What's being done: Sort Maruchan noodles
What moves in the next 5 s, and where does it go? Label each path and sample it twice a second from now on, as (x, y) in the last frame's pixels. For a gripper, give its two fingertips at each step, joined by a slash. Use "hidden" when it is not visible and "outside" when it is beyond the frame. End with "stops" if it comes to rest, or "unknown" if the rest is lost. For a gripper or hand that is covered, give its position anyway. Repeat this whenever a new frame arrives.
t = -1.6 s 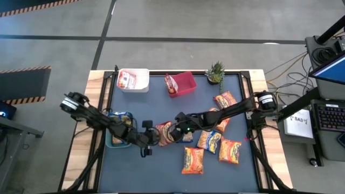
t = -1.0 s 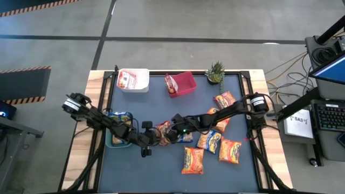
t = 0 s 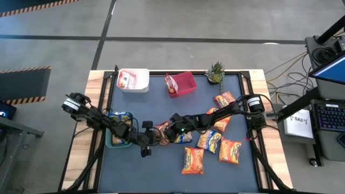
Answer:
red noodle packet: (164, 133) (164, 133) (163, 130) (172, 95) (180, 73) (178, 71) (179, 74) (177, 76) (177, 78) (177, 80) (177, 81)
robot's left gripper: (159, 138)/(159, 140) (156, 134)/(156, 136) (154, 125)/(154, 126) (148, 107)/(148, 108) (148, 99)/(149, 101) stops
robot's right gripper: (164, 133)/(166, 130) (164, 132)/(166, 130) (164, 130)/(165, 128) (175, 93)/(177, 91) (181, 74)/(183, 73) (178, 74)/(181, 73) (178, 76)/(180, 75) (177, 79)/(179, 78) (174, 82)/(179, 79) (173, 82)/(178, 79) (177, 80)/(178, 79)

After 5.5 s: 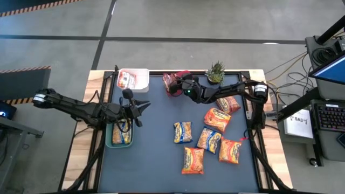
robot's left gripper: (150, 101)/(150, 103) (150, 101)/(150, 103) (150, 101)/(150, 103) (150, 101)/(150, 103) (150, 101)/(150, 103) (150, 101)/(150, 103) (150, 101)/(150, 103) (150, 101)/(150, 103) (158, 110)/(159, 112) (175, 119)/(175, 120) (179, 130)/(178, 132)
robot's right gripper: (176, 76)/(176, 76) (185, 71)/(185, 71) (183, 78)/(183, 78) (178, 77)/(178, 77) (185, 100)/(185, 100) (200, 128)/(200, 128) (209, 142)/(209, 142) (206, 142)/(206, 142) (198, 130)/(198, 130) (211, 135)/(211, 135) (200, 134)/(201, 134)

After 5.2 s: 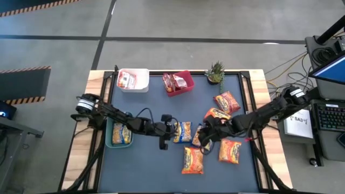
blue noodle packet: (183, 132) (183, 132) (182, 131) (181, 131) (181, 131) (178, 131) (176, 131) (175, 129) (174, 128) (171, 128) (164, 127)
robot's left gripper: (178, 133)/(178, 135) (177, 136)/(176, 137) (174, 136)/(174, 137) (174, 136)/(174, 137) (174, 136)/(174, 137) (171, 131)/(170, 132) (164, 129)/(164, 130) (164, 125)/(163, 131) (172, 125)/(171, 134) (172, 128)/(171, 132) (170, 128)/(170, 131)
robot's right gripper: (198, 132)/(199, 131) (190, 134)/(195, 129) (186, 133)/(192, 128) (179, 135)/(185, 130) (180, 133)/(183, 130) (179, 132)/(181, 128) (177, 132)/(178, 127) (176, 132)/(177, 126) (175, 132)/(176, 125) (175, 131)/(176, 124) (176, 131)/(177, 120)

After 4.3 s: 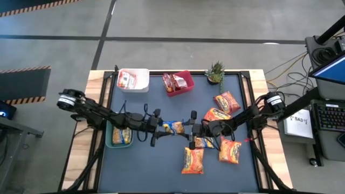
blue noodle packet: (174, 128) (167, 127) (160, 127) (145, 126) (128, 131) (121, 133) stops
robot's left gripper: (172, 128)/(172, 133) (171, 128)/(171, 132) (165, 126)/(164, 130) (138, 124)/(138, 128) (119, 129)/(119, 133) (115, 134)/(114, 137) (118, 129)/(115, 135) (120, 122)/(117, 131) (119, 121)/(118, 122) (121, 125)/(121, 125) (120, 134)/(120, 134)
robot's right gripper: (175, 132)/(176, 125) (175, 131)/(176, 122) (181, 128)/(182, 117) (186, 126)/(187, 115) stops

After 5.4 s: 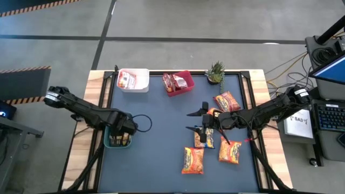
blue noodle packet: (204, 137) (204, 137) (204, 137) (204, 137) (204, 137) (203, 137) (200, 139) (197, 139) stops
orange noodle packet: (217, 120) (217, 120) (217, 120) (217, 120) (217, 119) (214, 119) (203, 119) (194, 119) (187, 120) stops
robot's left gripper: (117, 133)/(117, 133) (132, 132)/(132, 132) (158, 128)/(158, 128) (164, 121)/(164, 121) (164, 115)/(164, 115) (162, 116)/(162, 116) (163, 118)/(163, 118) (165, 122)/(165, 122) (167, 122)/(167, 122) (168, 121)/(168, 122) (173, 120)/(174, 123)
robot's right gripper: (186, 126)/(187, 116) (186, 126)/(187, 117) (191, 127)/(194, 122) (212, 121)/(217, 120) (218, 120)/(222, 118) (216, 118)/(218, 118) (196, 116)/(197, 116) (211, 115)/(212, 115) (192, 117)/(193, 117) (192, 114)/(193, 113) (192, 113)/(193, 112)

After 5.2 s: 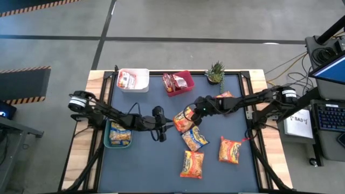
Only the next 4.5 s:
robot's left gripper: (173, 122)/(174, 125) (177, 124)/(177, 125) (178, 123)/(179, 124) (177, 122)/(177, 123) (175, 120)/(176, 121) (175, 120)/(175, 121) (175, 119)/(176, 120) (177, 118)/(177, 120) stops
robot's right gripper: (193, 111)/(194, 110) (193, 111)/(194, 110) (191, 115)/(194, 110) (190, 114)/(194, 108) (192, 114)/(196, 109) (186, 117)/(188, 113) stops

